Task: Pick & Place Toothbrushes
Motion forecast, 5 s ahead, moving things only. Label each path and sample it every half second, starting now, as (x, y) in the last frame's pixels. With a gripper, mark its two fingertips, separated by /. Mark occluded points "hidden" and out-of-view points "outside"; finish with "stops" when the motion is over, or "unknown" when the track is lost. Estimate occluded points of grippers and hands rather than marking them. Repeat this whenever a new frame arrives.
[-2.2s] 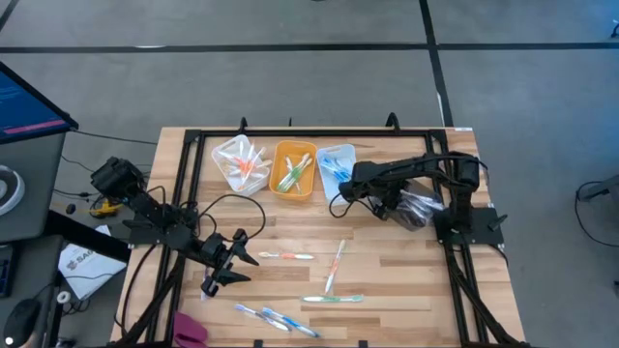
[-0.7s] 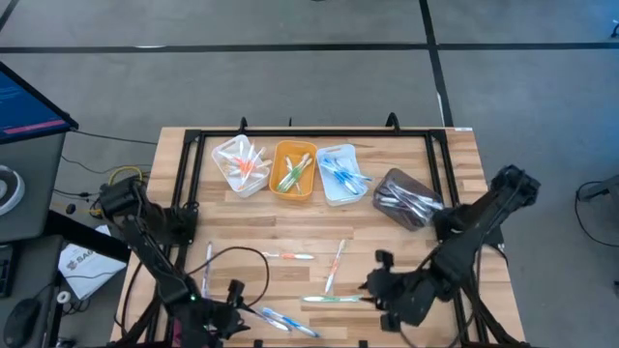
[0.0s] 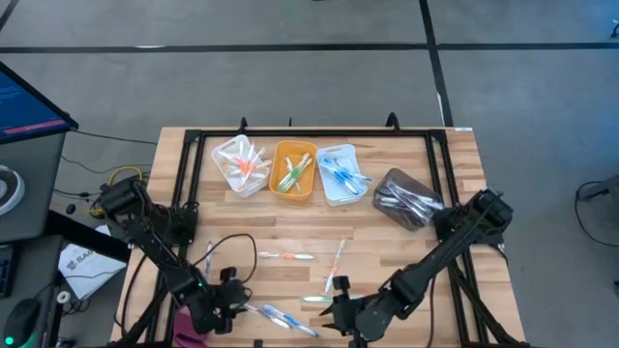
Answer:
purple toothbrush: (265, 316) (267, 306) (268, 301) (279, 301) (289, 300) (299, 292) (305, 291) (354, 246) (369, 230) (385, 213) (402, 213)
blue toothbrush: (291, 321) (301, 276) stops
orange toothbrush: (335, 266) (341, 257) stops
robot's left gripper: (246, 296)/(245, 308) (247, 305)/(247, 307) (260, 300)/(260, 301) (280, 299)/(280, 300) (281, 300)/(281, 301) (283, 296)/(283, 300) (283, 297)/(281, 309) (264, 331)/(256, 346) (262, 334)/outside stops
robot's right gripper: (322, 326)/(320, 317) (321, 324)/(319, 315) (321, 326)/(320, 317) (298, 313)/(296, 296) (288, 309)/(286, 288) (288, 301)/(288, 299) (295, 296)/(295, 296) (345, 252)/(345, 251) (405, 217)/(405, 217) (386, 216)/(386, 216) (402, 209)/(402, 209)

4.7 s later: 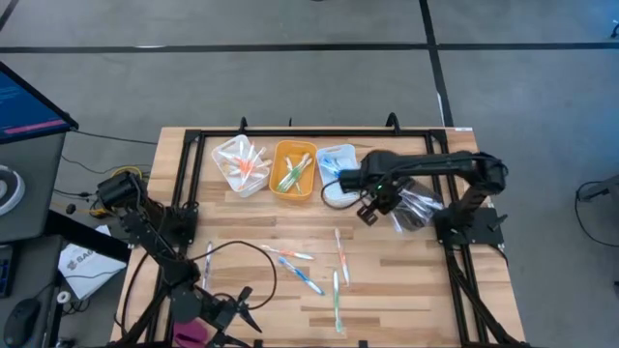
purple toothbrush: (391, 207) (409, 217) hidden hidden hidden hidden (407, 198) stops
robot's left gripper: (261, 334)/outside (259, 336)/outside (260, 333)/outside (260, 333)/(252, 346) (260, 333)/(252, 346) (260, 333)/(252, 346) (261, 332)/(253, 346) (261, 332)/(252, 346) (261, 332)/(252, 346) (261, 332)/(253, 346) (275, 288)/(273, 302)
robot's right gripper: (389, 212)/(390, 212) (413, 221)/(413, 221) (416, 225)/(417, 225) (401, 206)/(401, 206) (396, 185)/(396, 185) (404, 191)/(404, 191) (397, 192)/(400, 192) (393, 196)/(397, 195) (398, 199)/(414, 197) (395, 205)/(411, 200) (356, 267)/(359, 247)

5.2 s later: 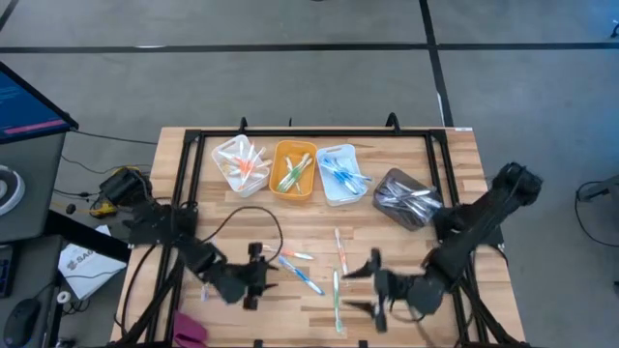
orange toothbrush: (287, 252) (287, 252) (287, 252) (285, 252) (282, 248) (272, 214) (249, 153) (246, 157) (244, 162) stops
robot's left gripper: (279, 270)/(278, 283) (271, 255)/(270, 267) (274, 240)/(273, 252) (270, 243)/(268, 254) (267, 250)/(267, 251) (268, 227)/(268, 228) (243, 167)/(244, 168) (240, 170)/(241, 170) (238, 173)/(240, 173) (237, 173)/(241, 174) (242, 174)/(245, 175)
robot's right gripper: (343, 300)/(343, 277) (326, 336)/(322, 312) (328, 345)/(324, 321) outside/(331, 332) outside/(336, 339) outside/(335, 339) outside/(333, 332) outside/(333, 334) stops

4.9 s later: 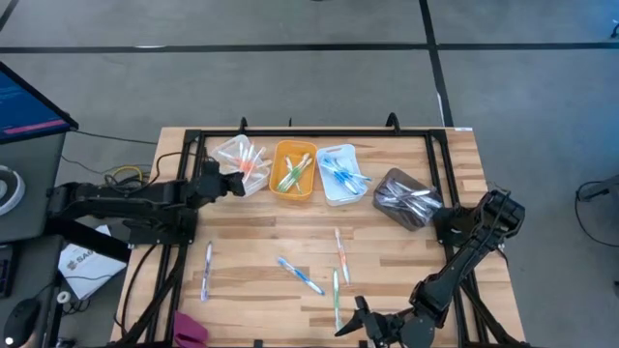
robot's left gripper: (239, 173)/(243, 173) (253, 214)/(254, 217) (259, 277)/(258, 280) (261, 281)/(261, 285) (262, 279)/(262, 283) (262, 279)/(262, 283) (262, 279)/(262, 283) (262, 278)/(262, 283) (262, 279)/(261, 283) (264, 273)/(265, 278) (264, 274)/(265, 278)
robot's right gripper: outside/(335, 337) outside/(330, 330) (318, 301)/(319, 280) (314, 283)/(316, 263) (307, 291)/(307, 272) (305, 280)/(309, 264) (308, 274)/(308, 272) (332, 235)/(332, 234) (351, 183)/(351, 183) (356, 173)/(357, 172) (350, 173)/(353, 169)

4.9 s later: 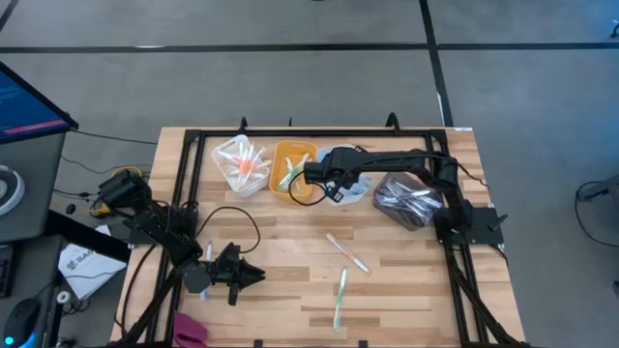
orange toothbrush: (348, 253) (348, 253) (348, 253) (348, 253) (348, 253) (348, 253) (348, 253) (348, 253) (342, 255) (329, 260) (309, 288)
robot's left gripper: (264, 274)/(265, 278) (264, 274)/(265, 278) (264, 274)/(264, 278) (264, 275)/(264, 279) (264, 275)/(264, 279) (264, 274)/(264, 279) (264, 275)/(264, 279) (264, 274)/(264, 279) (264, 274)/(264, 279) (267, 268)/(268, 272) (281, 272)/(281, 277)
robot's right gripper: (351, 175)/(353, 172) (351, 178)/(359, 167) (331, 193)/(340, 178) (336, 274)/(338, 254) (366, 287)/(366, 270) (349, 278)/(351, 260) (354, 264)/(358, 249) (353, 266)/(356, 251) (351, 253)/(351, 252) (337, 256)/(338, 254) (316, 287)/(316, 285)

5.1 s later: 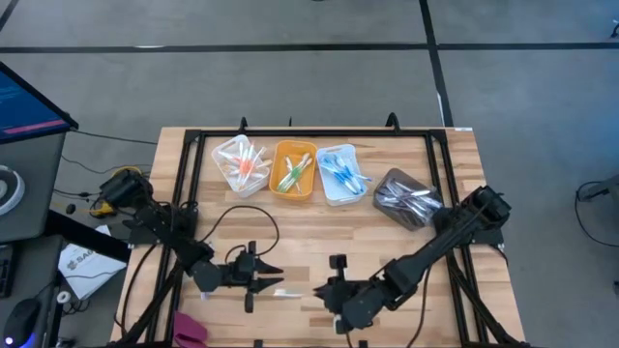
orange toothbrush: (305, 294) (302, 293) (296, 290) (293, 287) (293, 287) (292, 288) (291, 290) (280, 253) (260, 208) (247, 177) (242, 166)
robot's left gripper: (283, 273)/(283, 279) (291, 284)/(288, 303) (296, 282)/(292, 299) (296, 286)/(295, 290) (296, 288)/(296, 289) (294, 289)/(294, 290) (291, 294)/(291, 295) (294, 251)/(294, 252) (263, 202)/(263, 202) (250, 176)/(250, 177) (235, 157)/(236, 157)
robot's right gripper: (314, 292)/(314, 290) (310, 294)/(310, 292) (304, 289)/(304, 287) (304, 291)/(304, 287) (308, 303)/(305, 289) (312, 293)/(310, 271) (331, 293)/(330, 271) (346, 264)/(347, 244) (344, 220)/(348, 203) (321, 213)/(323, 194) (304, 214)/(303, 195)

